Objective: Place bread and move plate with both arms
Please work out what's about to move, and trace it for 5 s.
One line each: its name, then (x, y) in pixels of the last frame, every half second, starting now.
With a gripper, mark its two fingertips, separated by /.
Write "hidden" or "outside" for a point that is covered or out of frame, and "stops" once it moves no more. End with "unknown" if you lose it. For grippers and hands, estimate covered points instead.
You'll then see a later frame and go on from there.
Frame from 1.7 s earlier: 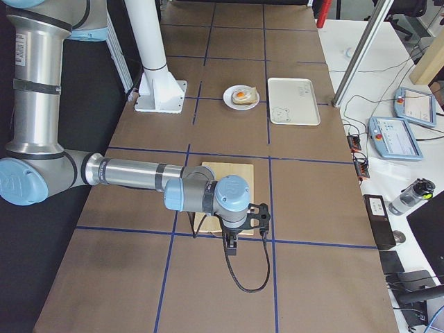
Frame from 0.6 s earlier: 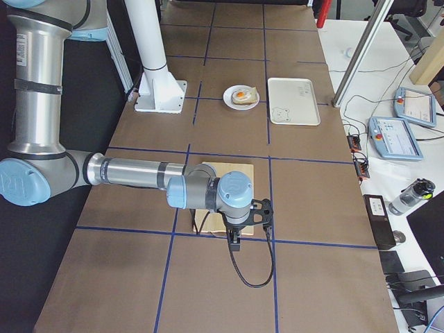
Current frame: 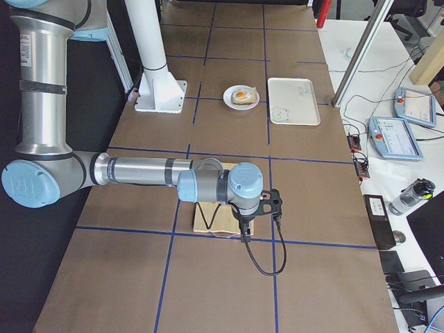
robot's right gripper: (243, 210)/(245, 235) (245, 203)/(246, 227) (240, 191)/(237, 212) (233, 188)/(229, 208) (230, 193)/(226, 209) (230, 198)/(228, 210) (230, 200)/(228, 211) (229, 201)/(227, 212) (230, 202)/(227, 213) (229, 204)/(228, 211) (229, 206)/(229, 208)

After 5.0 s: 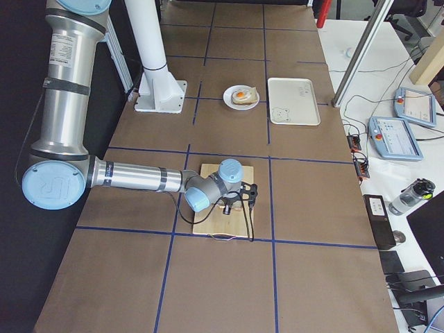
plain bread slice: (228, 200) (230, 196) (232, 192) hidden hidden hidden hidden (242, 95) stops
robot's left gripper: outside/(241, 2) outside/(241, 2) outside/(241, 2) outside/(241, 2) outside/(242, 2) outside/(242, 2) outside/(242, 2) outside/(242, 2) outside/(242, 1) outside/(248, 1) (259, 7)/(256, 11)
robot's right gripper: (229, 206)/(229, 208) (232, 200)/(232, 203) (236, 195)/(236, 196) (246, 180)/(246, 181) (266, 125)/(266, 127) (257, 91)/(257, 93) (243, 91)/(243, 92) (241, 96)/(241, 97) (246, 88)/(245, 98) (261, 85)/(259, 102) (280, 105)/(279, 123)

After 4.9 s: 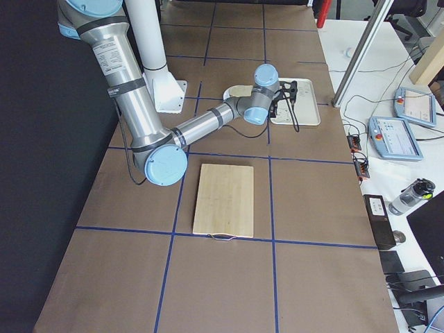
robot's left gripper: (258, 3)/(254, 7) (258, 23)/(257, 26) (254, 49)/(254, 50) (243, 69)/(245, 67) (238, 76)/(240, 75) (239, 83)/(240, 83) (237, 86)/(239, 86) (235, 90)/(237, 90) (234, 92)/(235, 92) (234, 92)/(235, 92) (235, 87)/(235, 86)
robot's right gripper: (277, 97)/(275, 115) (282, 125)/(283, 143) (274, 150)/(277, 169) (259, 180)/(265, 200) (259, 190)/(264, 211) (256, 194)/(260, 216) (254, 195)/(258, 217) (254, 197)/(258, 219) stops

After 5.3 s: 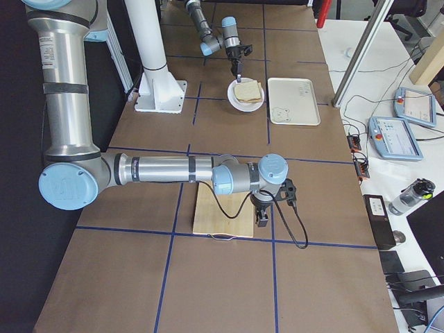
plain bread slice: (247, 90) (264, 88) (278, 88) (287, 92) (291, 93) (294, 92) stops
round white plate: (246, 95) (263, 92) (277, 91) (286, 95) (290, 96) (292, 95) stops
toast with fried egg: (249, 94) (266, 91) (280, 91) (288, 94) (292, 95) (295, 94) stops
robot's left gripper: (238, 85)/(238, 85) (248, 82)/(248, 81) (265, 86)/(265, 86) (272, 92)/(272, 92) (275, 93)/(276, 93) (280, 89)/(284, 86) (275, 83)/(284, 77) (268, 63)/(277, 61) (263, 33)/(268, 38) (258, 15)/(258, 24) (254, 3)/(252, 8)

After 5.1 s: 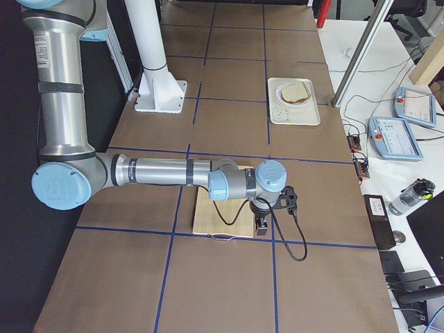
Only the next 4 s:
robot's left gripper: (253, 2)/(251, 7) (250, 1)/(248, 6) outside/(245, 2) stops
robot's right gripper: (255, 206)/(258, 230) (256, 208)/(258, 231) (256, 208)/(259, 232) (256, 210)/(258, 234) (252, 215)/(250, 241) (242, 217)/(239, 243) (237, 224)/(234, 250) stops

